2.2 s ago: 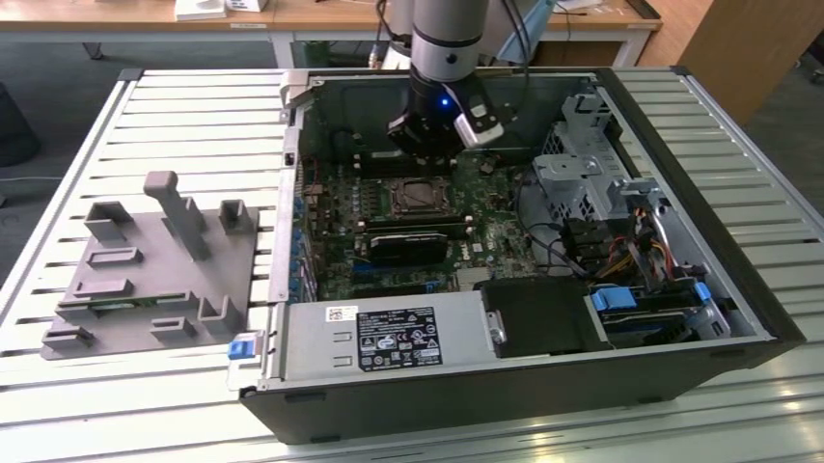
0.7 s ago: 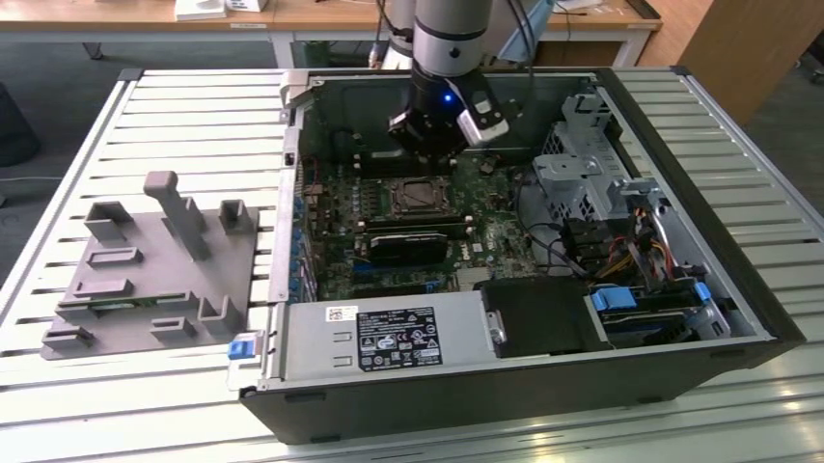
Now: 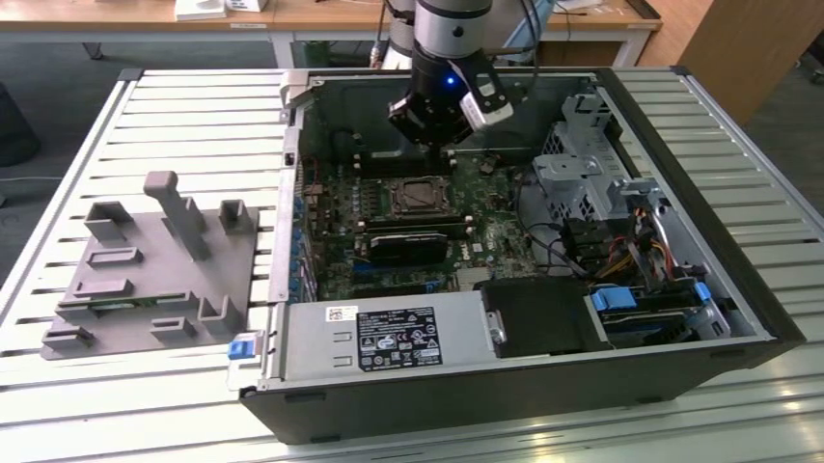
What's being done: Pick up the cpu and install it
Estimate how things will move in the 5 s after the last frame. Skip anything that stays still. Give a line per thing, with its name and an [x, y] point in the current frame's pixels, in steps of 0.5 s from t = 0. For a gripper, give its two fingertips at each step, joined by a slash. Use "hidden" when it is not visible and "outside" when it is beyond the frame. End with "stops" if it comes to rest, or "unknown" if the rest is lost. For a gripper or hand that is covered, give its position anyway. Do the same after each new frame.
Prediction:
gripper: [432, 177]/[432, 177] [433, 181]/[433, 181] [435, 190]/[435, 190] [437, 199]/[437, 199] [436, 202]/[436, 202] [436, 206]/[436, 206] [435, 213]/[435, 213] [428, 216]/[428, 216] [423, 219]/[422, 219] [422, 223]/[422, 223] [422, 227]/[422, 227]

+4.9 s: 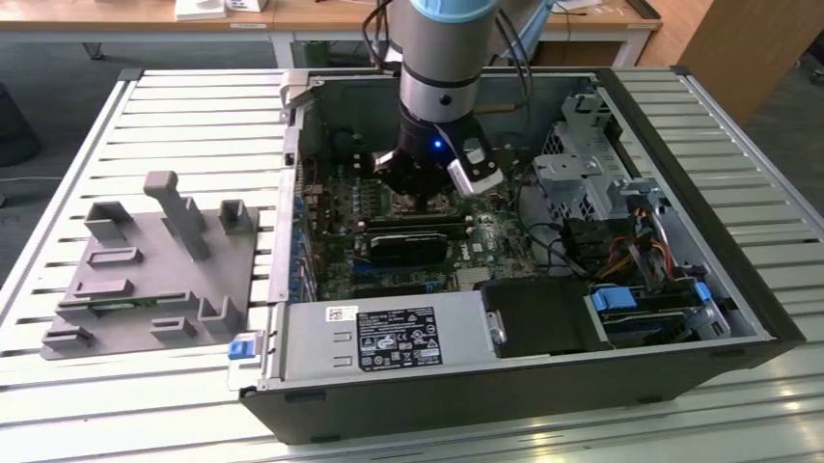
gripper: [422, 226]/[422, 226] [419, 228]/[418, 228] [412, 230]/[412, 230] [410, 232]/[410, 232] [410, 233]/[410, 233] [409, 234]/[408, 234] [404, 233]/[403, 233] [400, 234]/[400, 234] stops

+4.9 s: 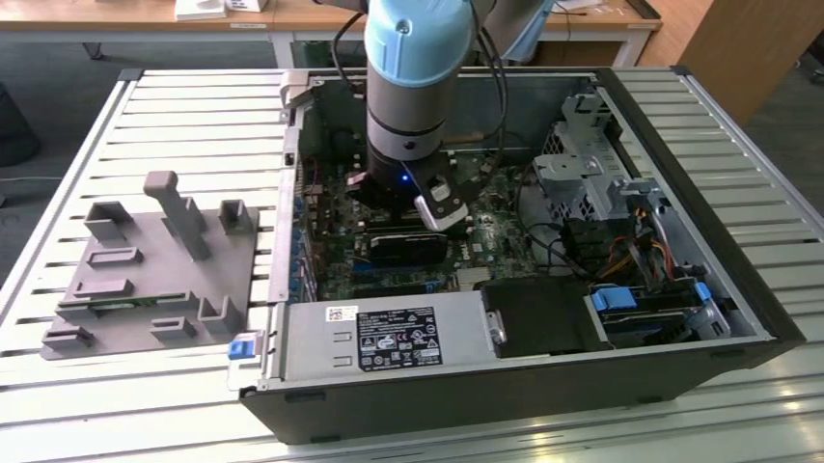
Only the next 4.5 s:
gripper: [397, 235]/[397, 235] [395, 234]/[395, 234] [393, 234]/[392, 234] [392, 234]/[392, 234] [392, 234]/[391, 234] [392, 232]/[391, 232] [392, 229]/[391, 229] [392, 223]/[391, 223] [391, 217]/[391, 217] [391, 207]/[391, 207]

